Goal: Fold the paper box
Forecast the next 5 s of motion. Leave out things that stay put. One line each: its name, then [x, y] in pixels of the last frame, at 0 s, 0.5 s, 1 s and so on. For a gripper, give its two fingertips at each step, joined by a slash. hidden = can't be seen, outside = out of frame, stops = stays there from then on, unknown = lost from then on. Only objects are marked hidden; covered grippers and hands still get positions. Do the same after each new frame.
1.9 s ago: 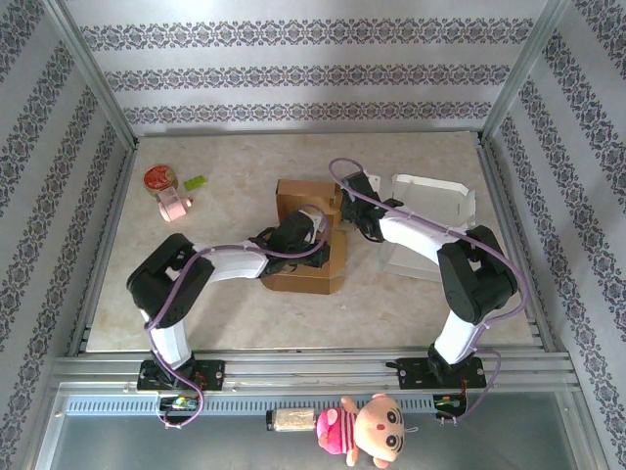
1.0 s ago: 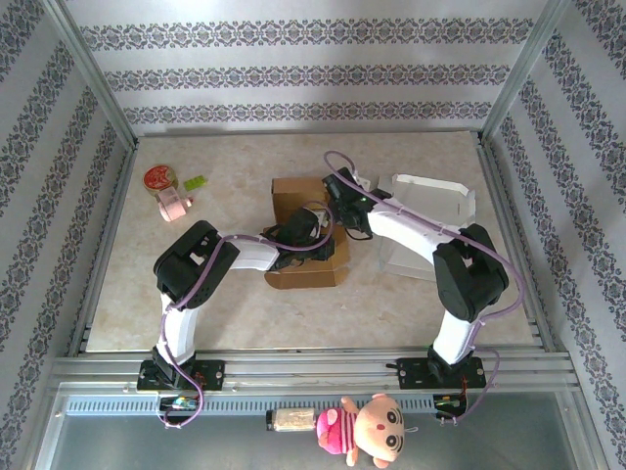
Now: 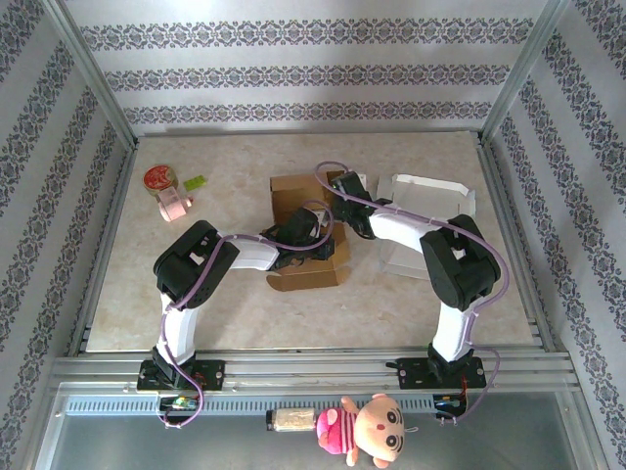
robot's left gripper: [332, 247]/[332, 247] [332, 245]/[332, 245] [332, 244]/[332, 244] [329, 243]/[332, 243] [304, 240]/[316, 240] [258, 167]/[277, 155] [273, 190]/[285, 180] [275, 191]/[286, 182] stops
robot's right gripper: [345, 206]/[345, 206] [346, 211]/[347, 211] [343, 214]/[343, 214] [343, 219]/[344, 219] [344, 220]/[345, 220] [342, 220]/[343, 220] [340, 220]/[340, 220] [313, 224]/[322, 224] [318, 218]/[336, 213] [334, 218]/[349, 202] [328, 203]/[336, 197]

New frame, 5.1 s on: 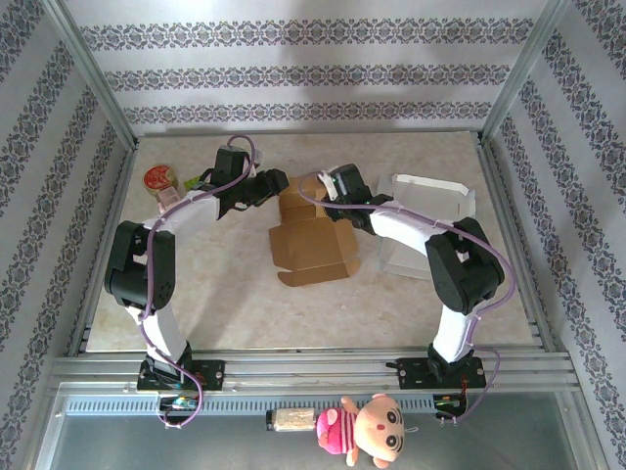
brown cardboard box: [312, 233] [314, 231] [314, 232] [328, 241] [360, 239] [353, 246] [350, 249] [350, 248] [348, 248] [332, 237] [319, 228]
robot's left gripper: [276, 192]/[288, 185] [275, 194]/[288, 186] [275, 195]/[287, 187] [230, 173]/[246, 163] [206, 194]/[225, 185] [196, 196]/[217, 186] [219, 186]/[248, 191] [299, 226]/[306, 264] [311, 238]/[313, 278] [257, 195]/[282, 204] [252, 199]/[279, 205]
robot's right gripper: [328, 202]/[335, 198] [321, 199]/[330, 199] [324, 196]/[327, 196] [332, 187]/[333, 186] [332, 221]/[332, 220] [307, 251]/[303, 244] [307, 216]/[323, 189] [396, 241]/[425, 261] [392, 258]/[403, 267] [366, 220]/[367, 220] [344, 198]/[344, 198]

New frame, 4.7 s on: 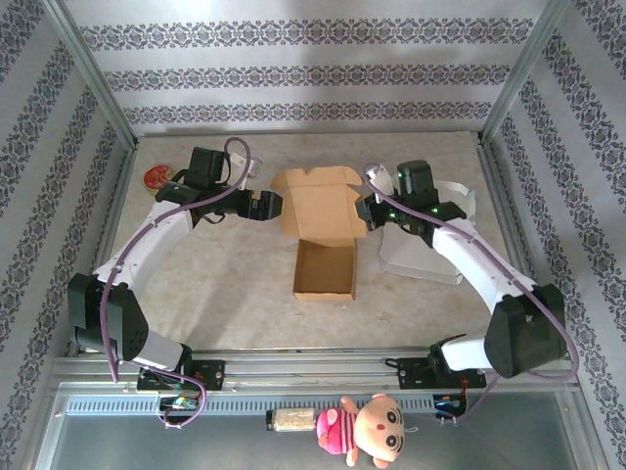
brown cardboard box: [322, 229] [317, 227] [311, 225] [305, 219] [297, 206] [291, 196] [292, 200] [294, 205] [296, 211] [299, 208] [302, 206]
robot's left gripper: [257, 201]/[282, 206] [252, 196]/[279, 206] [262, 193]/[276, 201] [266, 192]/[266, 192] [260, 158]/[260, 158] [264, 168]/[264, 168] [263, 172]/[263, 172] [263, 179]/[263, 179] [266, 186]/[266, 186] [273, 181]/[273, 181] [278, 178]/[278, 178]
robot's right gripper: [356, 206]/[356, 206] [339, 201]/[339, 201] [337, 200]/[338, 200] [334, 190]/[335, 190] [320, 166]/[323, 166] [320, 181]/[321, 181] [319, 176]/[320, 176] [320, 182]/[322, 183] [320, 193]/[322, 193] [324, 194]/[325, 194] [326, 194]/[328, 194]

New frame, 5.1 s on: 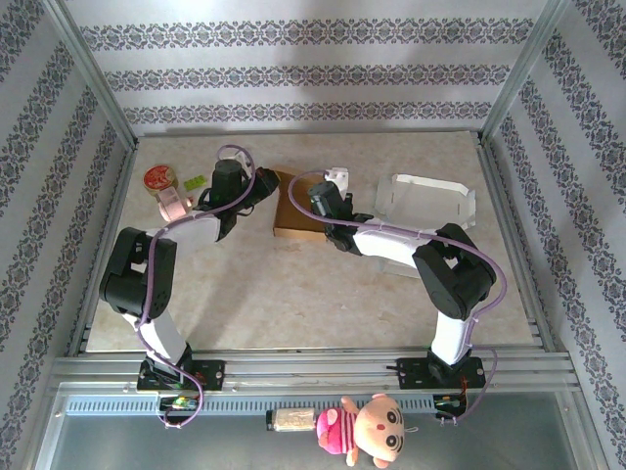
robot's left gripper: [279, 177]/[279, 177] [280, 187]/[280, 187] [283, 217]/[284, 217] [280, 240]/[283, 238] [253, 190]/[263, 187] [269, 191]/[287, 182] [283, 211]/[290, 205] [279, 220]/[290, 211] [269, 194]/[288, 186] [280, 219]/[287, 215] [275, 212]/[292, 203]
robot's right gripper: [326, 193]/[328, 193] [328, 196]/[330, 196] [325, 213]/[336, 213] [326, 228]/[346, 227] [345, 186]/[367, 191] [324, 187]/[346, 197] [325, 198]/[337, 204] [328, 208]/[343, 214] [323, 197]/[347, 203] [325, 210]/[343, 214] [322, 205]/[338, 210]

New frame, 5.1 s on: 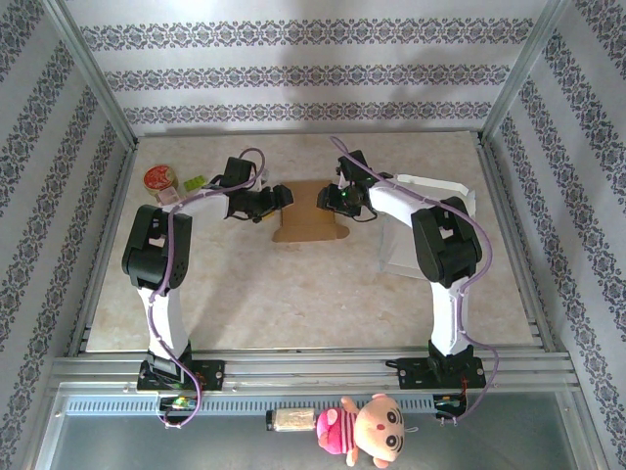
brown cardboard box: [308, 212] [304, 215] [306, 213] [307, 211] [304, 198] [300, 188] [299, 184] [305, 189] [313, 202] [311, 218] [310, 231]
robot's left gripper: [275, 212]/[292, 203] [266, 222]/[282, 209] [279, 218]/[290, 203] [295, 216]/[302, 204] [291, 206]/[298, 195] [290, 192]/[296, 181] [289, 190]/[295, 177] [272, 182]/[282, 162] [198, 171]/[231, 179] [205, 192]/[238, 208] [232, 195]/[256, 208]
robot's right gripper: [321, 206]/[335, 210] [324, 208]/[330, 211] [330, 209]/[334, 212] [330, 205]/[336, 211] [334, 191]/[356, 194] [303, 223]/[319, 190] [308, 200]/[315, 179] [314, 202]/[320, 187] [318, 217]/[318, 201] [311, 234]/[312, 209] [322, 213]/[336, 193]

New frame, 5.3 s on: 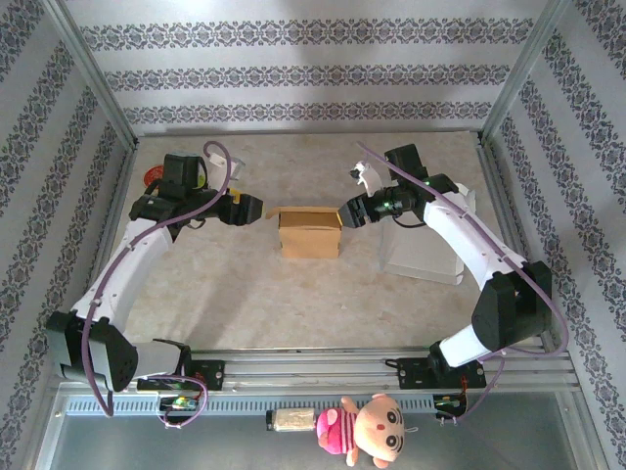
robot's left gripper: [244, 197]/[264, 206] [253, 205]/[269, 212] [264, 212]/[276, 218] [272, 212]/[275, 213] [277, 210]/[277, 210] [277, 211]/[277, 211] [277, 211]/[277, 211] [279, 211]/[279, 211] stops
robot's right gripper: [338, 217]/[352, 209] [340, 215]/[345, 213] [341, 214]/[345, 213] [343, 212]/[345, 211] [339, 206]/[342, 206] [338, 205]/[341, 206] [337, 206]/[339, 208] [341, 212]/[343, 213] stops

